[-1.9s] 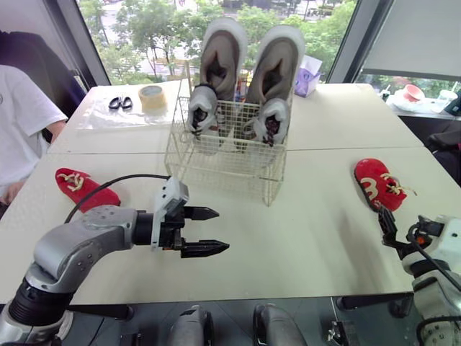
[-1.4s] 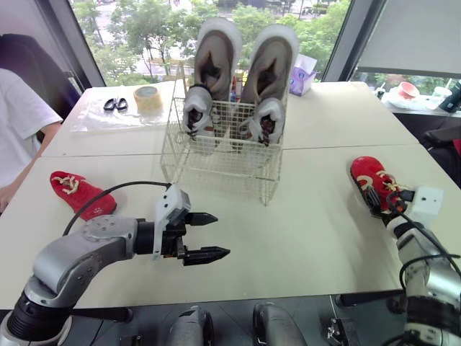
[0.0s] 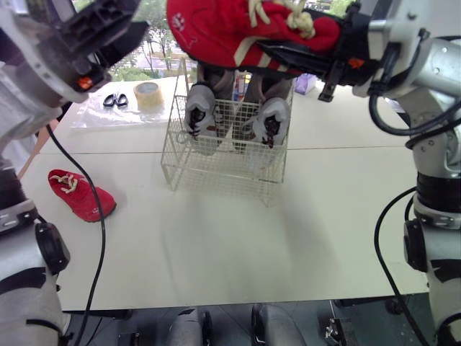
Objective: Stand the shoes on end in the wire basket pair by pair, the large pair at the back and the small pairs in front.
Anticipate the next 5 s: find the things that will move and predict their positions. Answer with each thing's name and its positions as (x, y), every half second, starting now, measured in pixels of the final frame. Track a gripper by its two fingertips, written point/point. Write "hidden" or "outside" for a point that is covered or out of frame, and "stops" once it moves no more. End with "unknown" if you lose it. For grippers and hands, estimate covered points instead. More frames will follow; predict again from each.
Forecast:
red shoe with cream laces: (254, 32) (241, 41) (224, 51) (169, 0) (220, 9) (222, 27) (221, 29) (220, 31) (223, 39) (238, 72) (254, 105)
left gripper: (143, 0)/(148, 25) (194, 19)/(186, 45) (181, 37)/(175, 55) (130, 0)/(140, 0) (187, 0)/(192, 11) (177, 30)/(178, 46) (178, 31)/(179, 47) (180, 31)/(179, 47) (181, 41)/(182, 57) (184, 88)/(194, 104) (187, 134)/(205, 150)
right gripper: (256, 44)/(275, 11) (243, 57)/(268, 24) (246, 89)/(274, 24) (292, 33)/(297, 1) (272, 0)/(286, 0) (283, 0)/(297, 0) (278, 0)/(290, 0) (273, 0)/(283, 0) (268, 8)/(277, 6) (267, 48)/(276, 38) (265, 88)/(275, 70)

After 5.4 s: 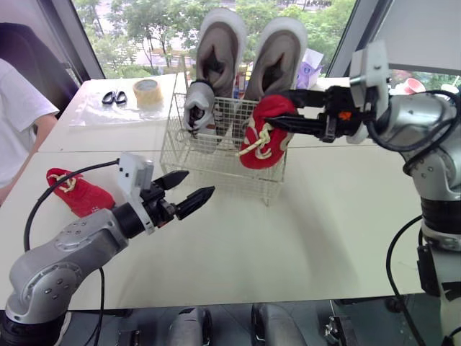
red shoe with cream laces: (267, 132) (263, 153) (259, 156) (256, 157) (258, 157) (259, 157) stops
red shoe with cream laces: (81, 194) (79, 195) (78, 195) (75, 197) (74, 196) (73, 194) (111, 171) (175, 134) (215, 119) (221, 139) (222, 150)
small white sneaker: (200, 116) (200, 116) (197, 116) (194, 117) (197, 116) (200, 116) (202, 116) (203, 117) (204, 120) (206, 125) (207, 128)
left gripper: (189, 172)/(215, 187) (189, 172)/(214, 187) (172, 168)/(196, 181) (48, 156)/(32, 180) (53, 164)/(50, 180) (59, 172)/(68, 180) (97, 156)/(111, 161) (157, 124)/(169, 129) (194, 112)/(208, 118) (200, 128)/(217, 138) (180, 135)/(206, 155)
right gripper: (264, 120)/(274, 95) (257, 150)/(262, 121) (269, 137)/(277, 97) (274, 175)/(255, 129) (276, 183)/(261, 137) (279, 190)/(266, 145) (279, 182)/(272, 141) (278, 164)/(279, 128) (278, 156)/(282, 122) (277, 161)/(282, 126) (284, 173)/(288, 141)

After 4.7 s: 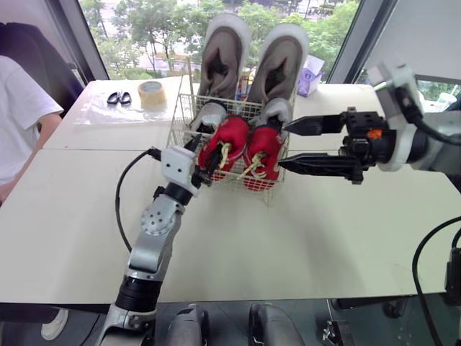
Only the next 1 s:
left gripper: (202, 134)/(220, 146) (165, 136)/(197, 160) (112, 167)/(141, 177)
right gripper: (277, 163)/(282, 128) (288, 180)/(291, 150) (304, 202)/(308, 185)

